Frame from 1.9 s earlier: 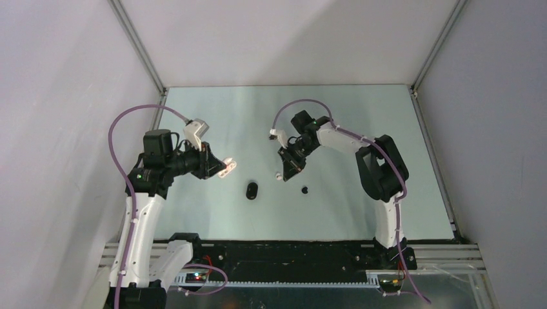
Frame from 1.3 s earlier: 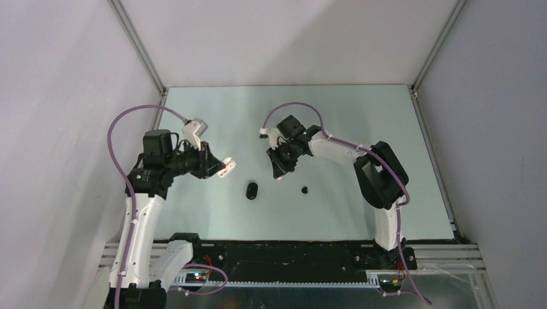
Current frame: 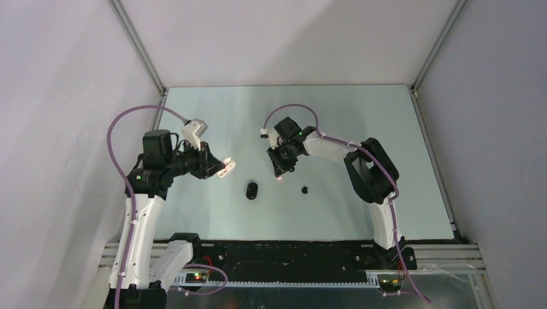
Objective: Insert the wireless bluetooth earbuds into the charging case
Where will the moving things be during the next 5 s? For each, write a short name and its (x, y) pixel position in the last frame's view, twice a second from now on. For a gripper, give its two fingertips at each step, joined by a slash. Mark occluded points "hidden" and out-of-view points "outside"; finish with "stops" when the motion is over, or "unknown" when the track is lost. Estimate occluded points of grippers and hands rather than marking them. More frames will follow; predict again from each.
white charging case: (227, 167) (227, 167) (227, 167) (227, 167) (227, 167) (227, 167) (229, 168) (238, 168) (256, 163) (260, 159) (260, 160)
white earbud: (279, 178) (282, 176) (285, 175) (285, 175) (285, 175) (285, 175) (286, 170) (289, 164) hidden hidden hidden
robot's left gripper: (221, 163)/(224, 164) (221, 163)/(224, 164) (221, 163)/(224, 164) (221, 163)/(224, 164) (221, 163)/(224, 164) (221, 163)/(224, 164) (222, 163)/(224, 164) (234, 162)/(236, 164) (254, 158)/(256, 160) (259, 155)/(261, 156) (260, 158)/(262, 159)
robot's right gripper: (277, 175)/(278, 174) (278, 174)/(281, 172) (281, 172)/(283, 170) (282, 172)/(284, 170) (283, 173)/(286, 171) (284, 173)/(286, 171) (285, 171)/(285, 171) (291, 156)/(291, 156) (278, 169)/(278, 169) (255, 161)/(255, 161) (253, 162)/(253, 162)

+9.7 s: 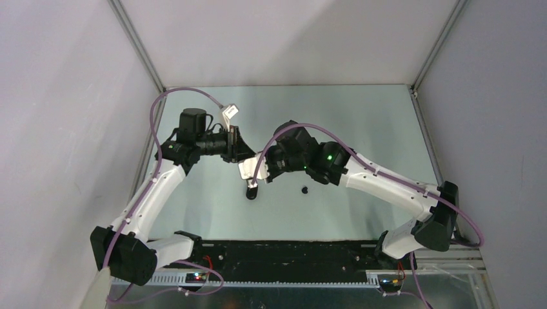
white charging case: hidden hidden hidden (248, 160) (266, 168) (246, 133) (212, 140) (203, 146) (201, 149) stops
robot's left gripper: (256, 156)/(258, 157) (256, 156)/(258, 157) (256, 156)/(258, 157) (251, 153)/(253, 153) (263, 168)/(266, 169) (237, 123)/(241, 124) (207, 139)/(211, 139) (194, 142)/(198, 142) (194, 148)/(197, 147) stops
robot's right gripper: (257, 161)/(256, 158) (254, 165)/(253, 161) (254, 167)/(253, 163) (257, 162)/(256, 157) (300, 158)/(301, 153) (290, 177)/(290, 175) (276, 198)/(275, 196) (269, 204)/(266, 201) (265, 205)/(262, 202) (261, 200)/(258, 198) (258, 197)/(258, 197)

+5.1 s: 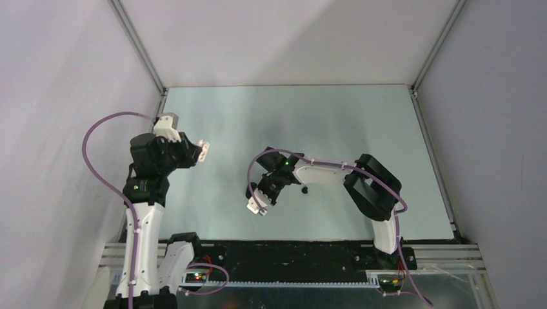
white charging case: (203, 151) (220, 151) (224, 149) (224, 151) (221, 152) (220, 153) (219, 153) stops
white earbud: hidden (279, 194) (297, 193) (287, 194) (286, 194) hidden hidden hidden hidden hidden hidden
robot's left gripper: (196, 148)/(200, 148) (216, 149)/(219, 149) (219, 146)/(223, 147) (219, 147)/(222, 148) (216, 148)/(219, 148) (214, 149)/(217, 150) (213, 150)/(217, 151) stops
robot's right gripper: (258, 196)/(258, 196) (277, 194)/(277, 194) (296, 191)/(296, 191) (281, 192)/(286, 189) (284, 189)/(284, 182) (283, 196)/(278, 192) (282, 193)/(277, 191) (284, 191)/(279, 189) (287, 189)/(282, 187) (291, 191)/(285, 189) (291, 196)/(286, 194)

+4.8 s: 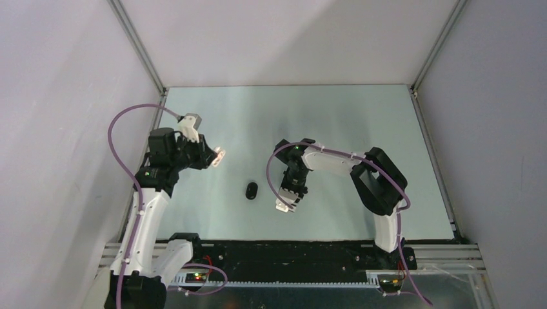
white charging case: (218, 157) (216, 157) (215, 157) (215, 157) (215, 157) (215, 157) (215, 157) (215, 157) (215, 157) (226, 156) (249, 151)
robot's left gripper: (212, 153)/(216, 154) (209, 153)/(213, 154) (209, 154)/(212, 154) (209, 154)/(212, 154) (209, 154)/(213, 154) (209, 154)/(213, 154) (209, 154)/(213, 154) (209, 154)/(212, 154) (209, 153)/(212, 154) (215, 154)/(219, 155) (249, 145)/(252, 146)
robot's right gripper: (291, 194)/(286, 192) (290, 197)/(285, 195) (290, 198)/(283, 195) (286, 196)/(281, 193) (279, 197)/(280, 190) (277, 188)/(279, 183) (278, 187)/(278, 185) (277, 191)/(278, 187) (277, 192)/(277, 192) (281, 187)/(281, 187) (285, 169)/(285, 169)

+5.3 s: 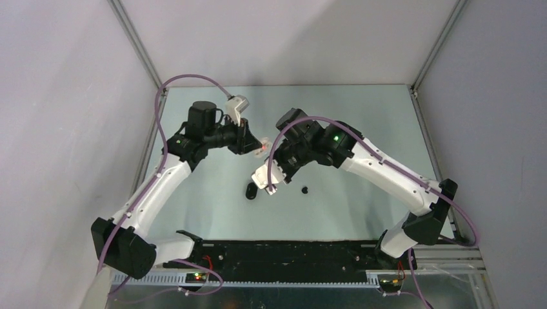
robot's left gripper: (259, 143)/(261, 144) (265, 148)/(267, 149) (266, 148)/(268, 149) (267, 149)/(269, 151) (268, 150)/(270, 151) (268, 150)/(270, 151) (268, 149)/(269, 151) (267, 148)/(269, 149) (266, 151)/(268, 152) stops
robot's right gripper: (272, 164)/(272, 164) (259, 156)/(259, 156) (260, 156)/(260, 156) (262, 158)/(262, 158) (264, 158)/(264, 158) (264, 158)/(264, 158) (265, 157)/(265, 157) (265, 155)/(265, 155) (263, 159)/(263, 159) (267, 141)/(264, 136) (279, 142)/(277, 131)

